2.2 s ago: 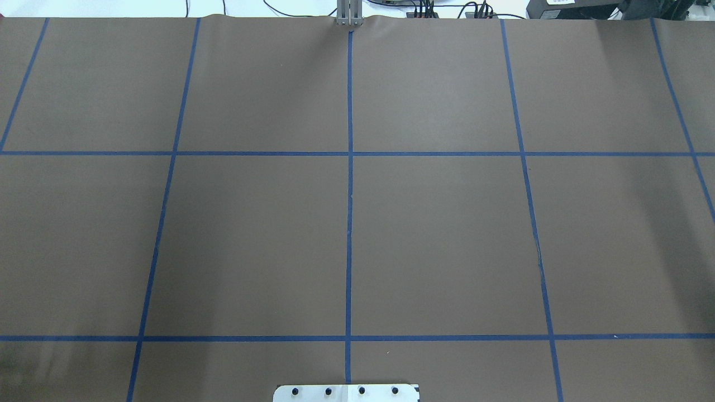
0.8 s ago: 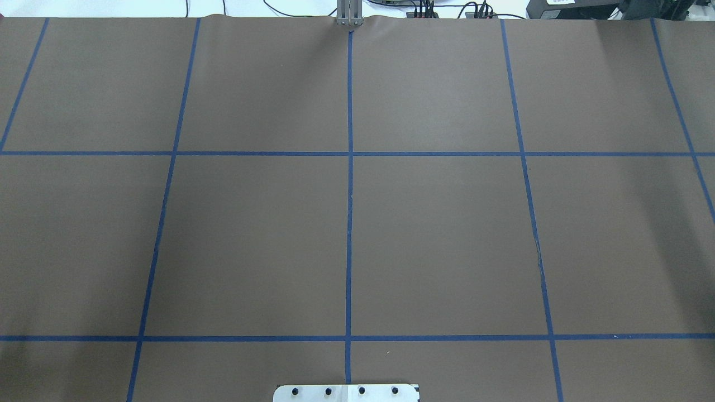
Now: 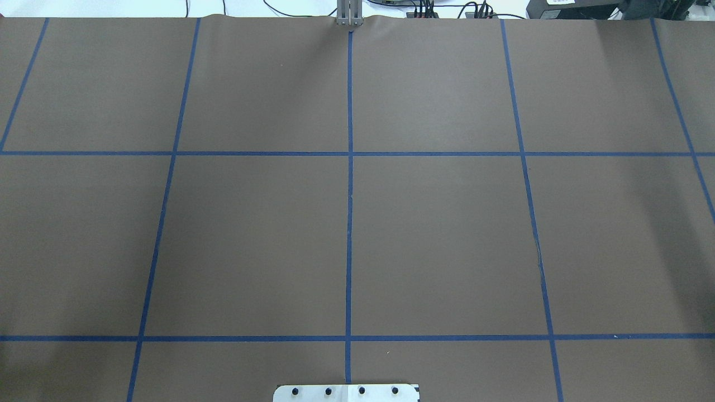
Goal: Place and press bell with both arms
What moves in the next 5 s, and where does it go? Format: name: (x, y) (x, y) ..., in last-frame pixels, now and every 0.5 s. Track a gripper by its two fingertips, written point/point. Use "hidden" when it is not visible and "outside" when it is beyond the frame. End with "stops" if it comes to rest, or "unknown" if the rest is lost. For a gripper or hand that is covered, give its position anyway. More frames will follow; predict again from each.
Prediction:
robot's left gripper: outside outside outside outside outside outside outside outside outside outside (36, 231)/(75, 213)

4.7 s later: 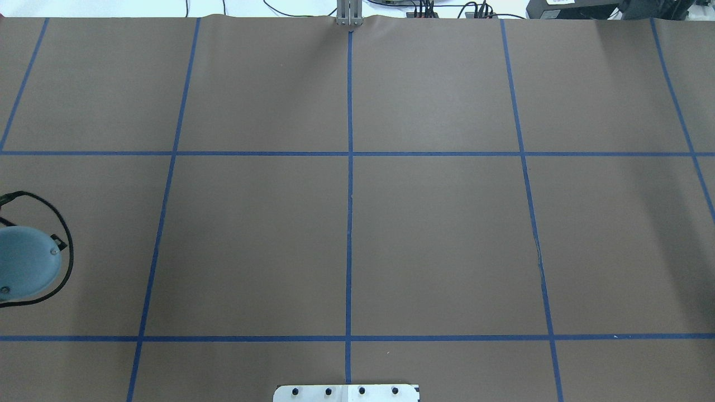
light blue bell: hidden hidden hidden (223, 123) (281, 119) (322, 123) (338, 134) (348, 144) (352, 153) stops
robot's left gripper: outside/(33, 261) (70, 193)/(111, 181) (160, 135)/(197, 133) (216, 116)/(249, 116) (278, 111)/(307, 116) (314, 118)/(341, 123) (333, 130)/(358, 137) (339, 134)/(364, 141) (342, 141)/(366, 148) (340, 142)/(373, 151) (340, 112)/(376, 120)

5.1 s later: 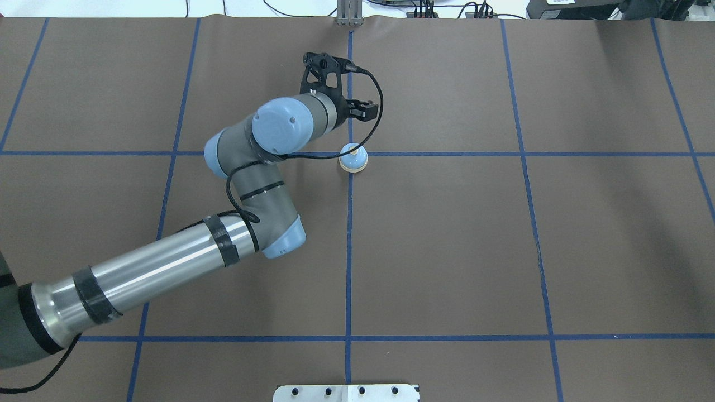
robot's left gripper: (332, 100)/(368, 108) (278, 62)/(315, 72) (201, 52)/(237, 63) (107, 48)/(143, 62) (61, 50)/(98, 65) (51, 58)/(88, 72) stops
robot's right gripper: (712, 129)/outside (614, 105)/(654, 105) (484, 110)/(527, 115) (401, 108)/(435, 114) (376, 121)/(380, 122) (358, 131)/(358, 131) (355, 133)/(355, 133) (350, 131)/(350, 131) (350, 134)/(350, 134) (350, 139)/(350, 139) (350, 142)/(350, 142)

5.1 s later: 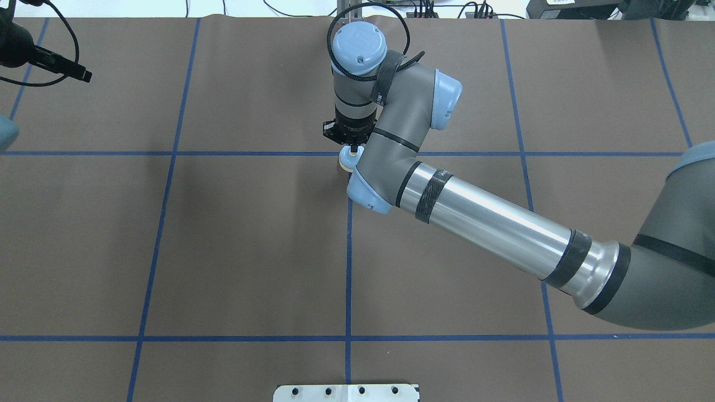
robot's left gripper: (51, 63)/(88, 77) (47, 64)/(84, 79) (19, 60)/(56, 77) outside outside outside outside outside outside outside outside
robot's right gripper: (350, 142)/(350, 142) (344, 130)/(344, 130) (366, 115)/(380, 116) (458, 120)/(498, 116) (547, 136)/(589, 125) (669, 149)/(707, 134) outside outside outside outside outside

